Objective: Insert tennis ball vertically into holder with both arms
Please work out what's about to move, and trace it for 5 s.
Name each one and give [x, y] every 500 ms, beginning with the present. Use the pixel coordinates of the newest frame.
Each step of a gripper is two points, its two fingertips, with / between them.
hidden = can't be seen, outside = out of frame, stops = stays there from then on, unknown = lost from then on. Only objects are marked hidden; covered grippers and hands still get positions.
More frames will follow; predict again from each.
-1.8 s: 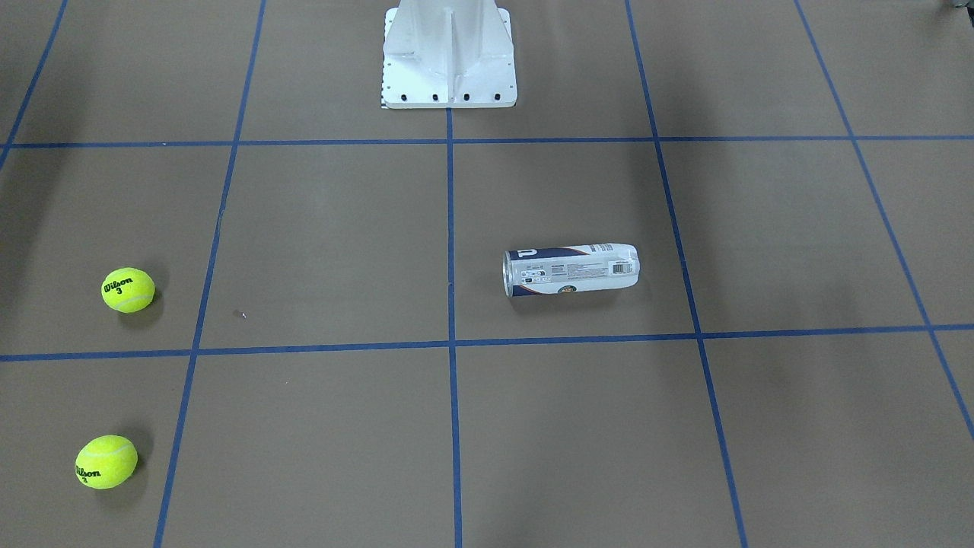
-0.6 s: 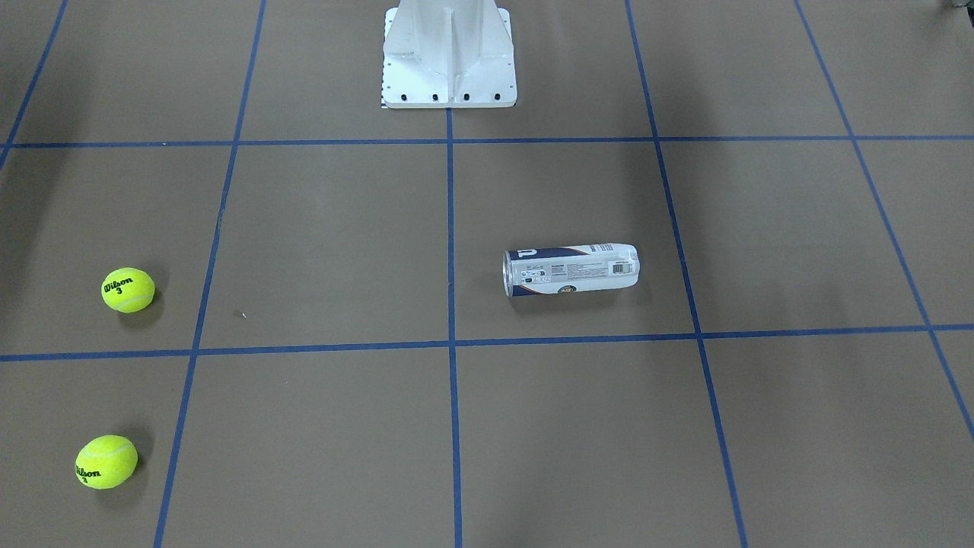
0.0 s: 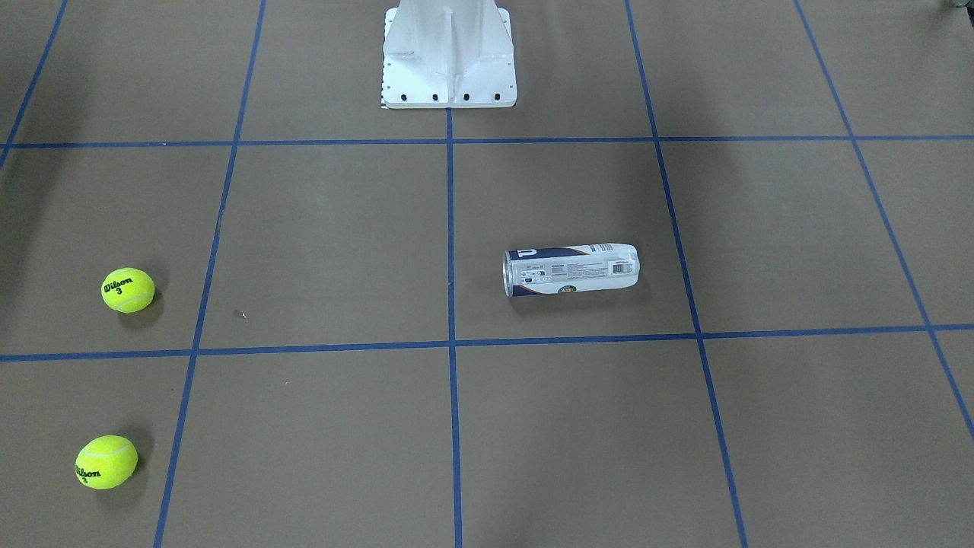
robot's left gripper: outside outside outside/[953, 176] [899, 231]/[831, 178] [707, 233]/[664, 171] [633, 226]/[604, 165] [596, 246]/[574, 190] [553, 250]/[539, 203] [529, 277]/[518, 230] [529, 294]/[518, 248] [524, 291]/[515, 246]

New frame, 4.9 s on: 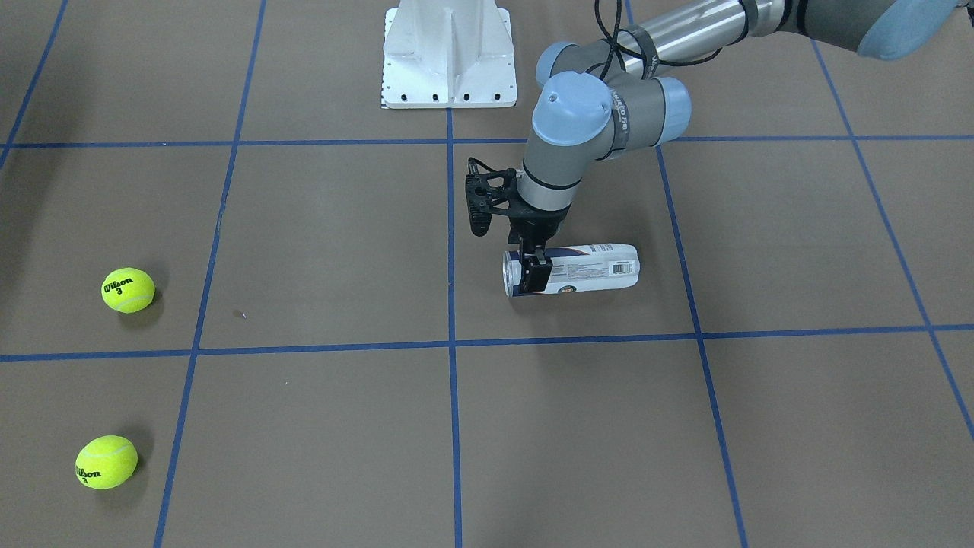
clear tennis ball can with white label: [571, 269] [571, 269] [571, 268] [571, 267] [570, 266] [569, 265] [566, 264] [547, 249] [528, 234] [486, 213] [438, 201]
robot's left gripper: [524, 292]/[515, 246] [522, 290]/[514, 245] [522, 294]/[514, 250] [516, 292]/[509, 248] [514, 295]/[507, 251] [515, 296]/[507, 253] [510, 294]/[504, 256] [500, 290]/[494, 253] [478, 266]/[472, 228] [424, 220]/[418, 180] [385, 201]/[382, 159]

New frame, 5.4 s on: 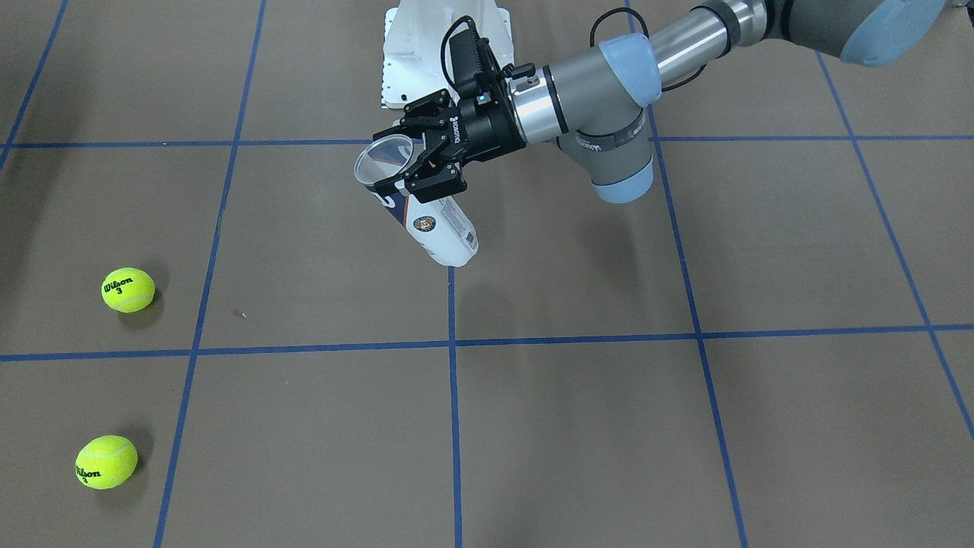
clear tennis ball can with white label: [417, 204] [410, 199] [404, 193] [410, 200] [425, 216] [431, 221] [436, 223] [438, 220] [440, 218] stops
robot's left gripper: [378, 189]/[378, 147] [384, 186]/[382, 140] [387, 191]/[377, 141] [405, 207]/[392, 159] [425, 225]/[409, 177] [430, 224]/[414, 177] [428, 222]/[414, 175] [439, 224]/[424, 178] [434, 217]/[419, 168] [433, 213]/[418, 161] [444, 215]/[429, 161]
robot's right gripper: outside outside outside outside outside outside [37, 234]/outside [64, 248]/outside stops

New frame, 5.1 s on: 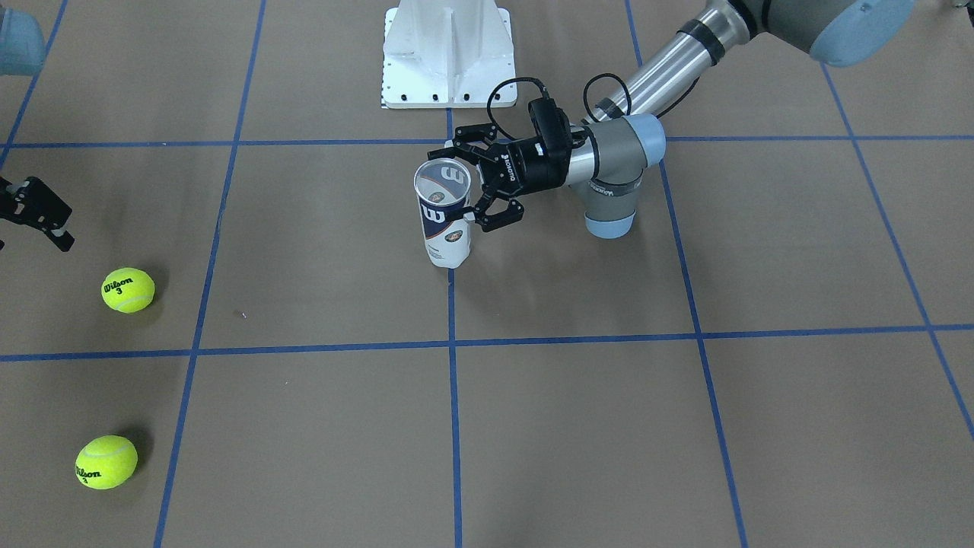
yellow tennis ball marked 3: [128, 289] [128, 289] [128, 289] [128, 289] [128, 289] [129, 289] [130, 289] [131, 289] [210, 254] [292, 218] [370, 175]
robot's right gripper: [67, 247]/[2, 252] [68, 247]/[3, 251] [68, 247]/[3, 251] [75, 259]/[10, 264] [151, 285]/[89, 287] [161, 290]/[102, 293] [158, 295]/[99, 298] [160, 298]/[118, 300] [230, 272]/[185, 276] [327, 230]/[279, 233] [411, 176]/[362, 177]

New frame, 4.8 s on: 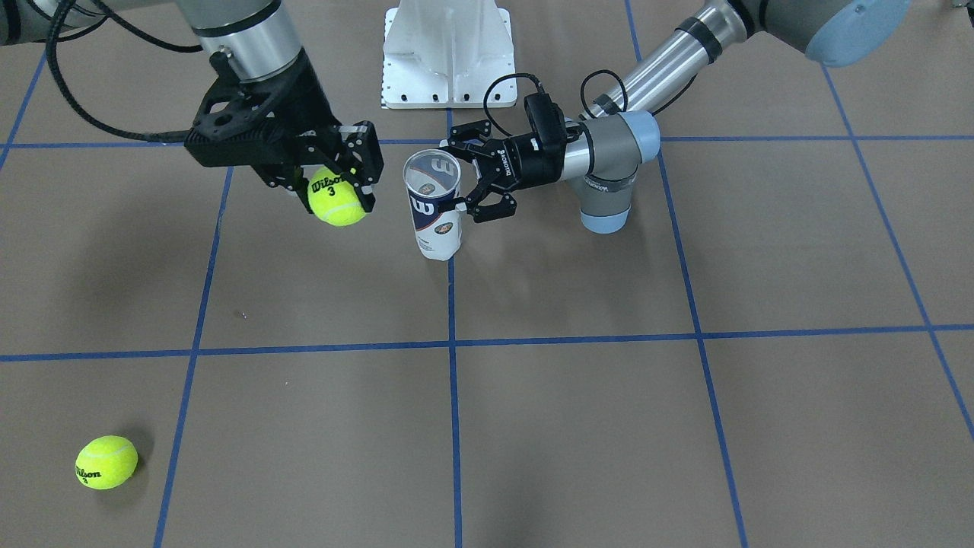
yellow tennis ball marked 3: [339, 196] [412, 146] [425, 146] [427, 171] [429, 202] [431, 227] stops
robot's right gripper: [375, 200]/[326, 202] [444, 155]/[395, 152] [450, 162]/[403, 157] [454, 161]/[404, 156] [461, 156]/[398, 149] [444, 162]/[375, 158] [276, 224]/[194, 228] [108, 414]/[24, 431] [63, 500]/outside [114, 488]/[42, 499] [126, 466]/[58, 476]

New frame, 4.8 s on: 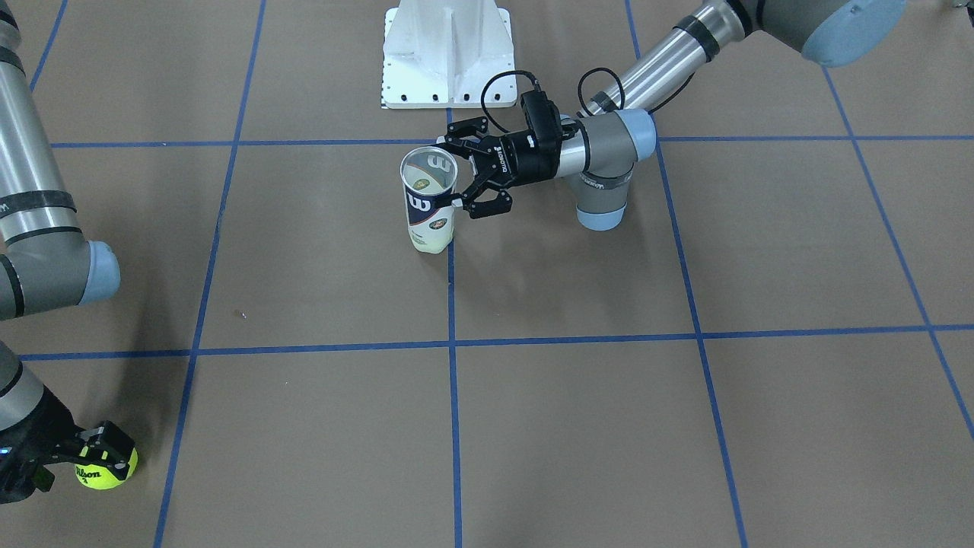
yellow tennis ball: [107, 461] [107, 461] [109, 458] [199, 360] [289, 263] [355, 186] [395, 132] [408, 135] [414, 152] [419, 167] [420, 176]
robot's right gripper: [122, 473]/[53, 484] [131, 462]/[63, 473] [133, 463]/[83, 472] [166, 427]/[115, 436] [278, 294]/[229, 294] [396, 175]/[349, 171] [423, 132]/[376, 128] [428, 134]/[382, 130] [439, 133]/[374, 128] [441, 130]/[375, 126] [441, 125]/[375, 122]

